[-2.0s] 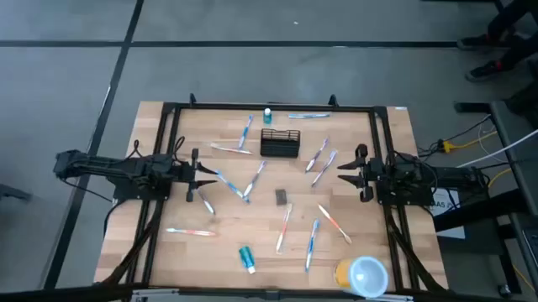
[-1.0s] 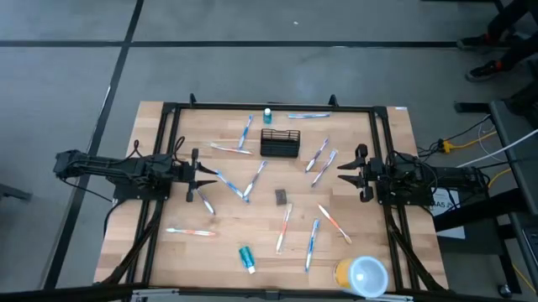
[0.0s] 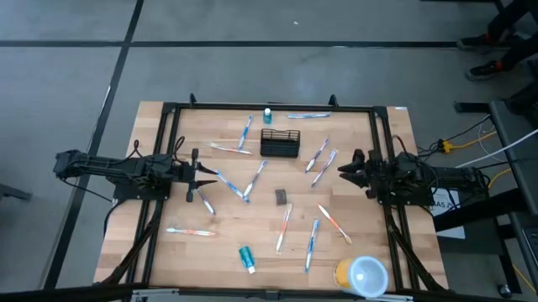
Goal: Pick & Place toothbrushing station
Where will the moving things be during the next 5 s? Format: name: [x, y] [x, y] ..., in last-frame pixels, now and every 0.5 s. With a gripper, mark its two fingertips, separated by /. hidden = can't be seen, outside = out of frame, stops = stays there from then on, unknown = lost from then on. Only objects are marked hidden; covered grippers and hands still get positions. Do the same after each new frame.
robot's left gripper: [219, 175]/[218, 181] [219, 175]/[218, 181] [211, 148]/[209, 150] [178, 133]/[173, 137] [178, 122]/[174, 129] [182, 130]/[176, 136] [171, 134]/[164, 141] [170, 138]/[163, 145] [202, 119]/[199, 126] [205, 80]/[211, 88] [193, 77]/[208, 90]
robot's right gripper: [339, 175]/[337, 170] [354, 151]/[349, 150] [357, 153]/[352, 149] [360, 161]/[353, 152] [361, 159]/[357, 151] [355, 150]/[351, 144] [342, 148]/[338, 141] [350, 147]/[345, 139] [340, 141]/[338, 134] [308, 154]/[309, 146] [289, 143]/[290, 135]

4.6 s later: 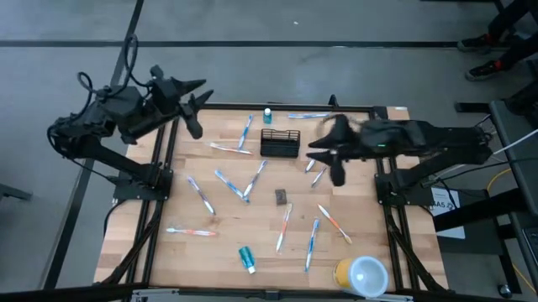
robot's left gripper: [205, 80]/[212, 89] [188, 75]/[204, 88] [168, 72]/[182, 86] [168, 73]/[182, 88] [167, 73]/[180, 88] [171, 77]/[184, 93] [181, 83]/[192, 99] [183, 80]/[193, 95] [193, 79]/[202, 93] [202, 86]/[211, 101] [199, 90]/[208, 105]
robot's right gripper: [304, 157]/[306, 148] [285, 137]/[286, 129] [273, 118]/[275, 112] [270, 106]/[273, 100] [267, 106]/[270, 101] [267, 110]/[271, 103] [263, 111]/[268, 104] [269, 111]/[275, 104] [268, 112]/[271, 105] [269, 117]/[273, 110] [266, 116]/[269, 109]

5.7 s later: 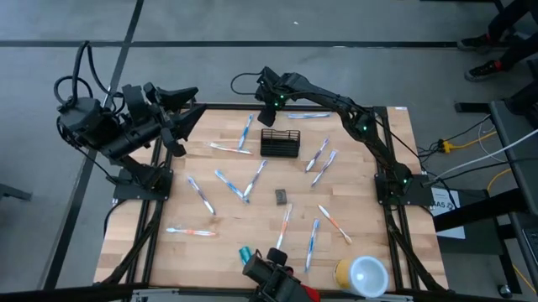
small teal mouthwash bottle: hidden hidden hidden [282, 111] [281, 122] [283, 132] [283, 136] [282, 136] [281, 136] [281, 138] [282, 141]
robot's left gripper: [198, 89]/[206, 104] [198, 90]/[206, 105] [197, 88]/[205, 104] [182, 85]/[190, 105] [185, 105]/[194, 127] [186, 110]/[196, 131] stops
robot's right gripper: [265, 115]/[268, 108] [268, 114]/[270, 110] [273, 119]/[275, 116] [285, 106]/[286, 102] [282, 124]/[282, 120] [288, 136]/[288, 132] [285, 132]/[286, 128] [285, 130]/[286, 126] [284, 136]/[285, 132] [283, 134]/[284, 130] [283, 135]/[286, 126]

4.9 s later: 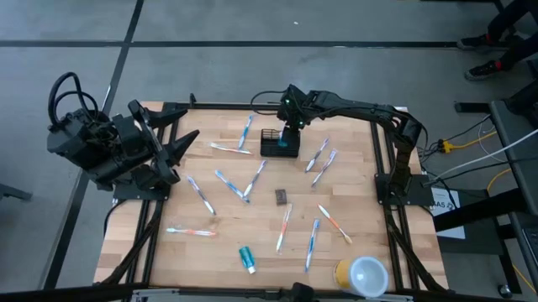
teal mouthwash bottle with white cap: [247, 259] [247, 259] [247, 259] [247, 259] [247, 259] [247, 259] [247, 259] [247, 259] [247, 259] hidden [277, 180]
robot's left gripper: [187, 110]/[198, 130] [187, 111]/[199, 131] [186, 114]/[200, 131] [199, 133]/[210, 147] [206, 154]/[215, 167] [216, 219]/[221, 234] [236, 241]/[229, 255] [253, 262]/[242, 273] [259, 266]/[248, 276] [260, 262]/[253, 268] [280, 226]/[278, 231]
robot's right gripper: [283, 135]/[286, 126] [283, 138]/[285, 132] [284, 172]/[284, 165] [288, 198]/[287, 192] [288, 209]/[289, 203] [298, 225]/[297, 218] [291, 221]/[292, 213] [302, 230]/[304, 223] [319, 235]/[322, 229] [324, 239]/[327, 233] [322, 231]/[325, 226]

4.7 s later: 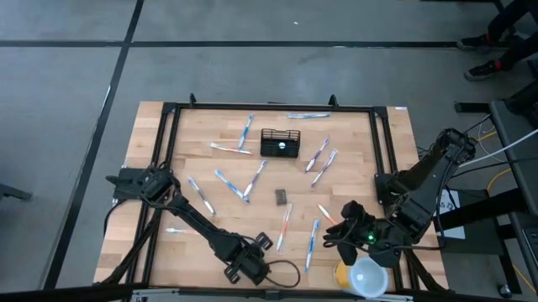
teal mouthwash bottle with white cap: hidden [277, 180] [278, 147] [279, 128] [279, 131] [278, 138] [277, 143] stops
robot's left gripper: [260, 257]/[257, 261] [285, 172]/[287, 178] [268, 113]/[271, 115] [281, 115]/[285, 117] [276, 115]/[280, 116] [276, 119]/[281, 120] [278, 122]/[285, 124] [290, 157]/[294, 163] [271, 205]/[276, 208] [276, 203]/[282, 204] [276, 196]/[282, 197]
robot's right gripper: [323, 237]/[326, 231] [323, 228]/[326, 222] [326, 226]/[329, 220] [326, 225]/[329, 220] [326, 224]/[329, 218] [326, 224]/[328, 219] [325, 223]/[328, 218] [324, 223]/[327, 217] [320, 219]/[322, 213] [320, 225]/[322, 219] [319, 227]/[321, 220]

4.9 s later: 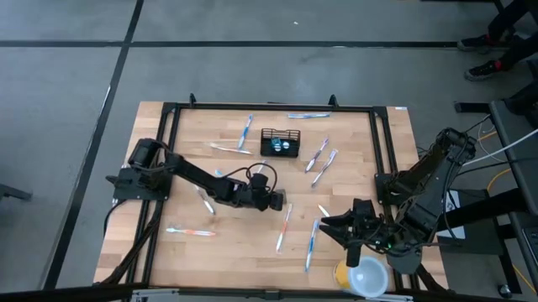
small dark gray block: [281, 197] [281, 197] [286, 198] [296, 187] [288, 168] [276, 147] [281, 144] hidden hidden hidden hidden
robot's left gripper: [277, 196]/[282, 197] [275, 195]/[281, 197] [283, 197]/[288, 197] [296, 190]/[297, 191] [276, 153]/[277, 154] [272, 148]/[272, 150] [275, 146]/[275, 147] stops

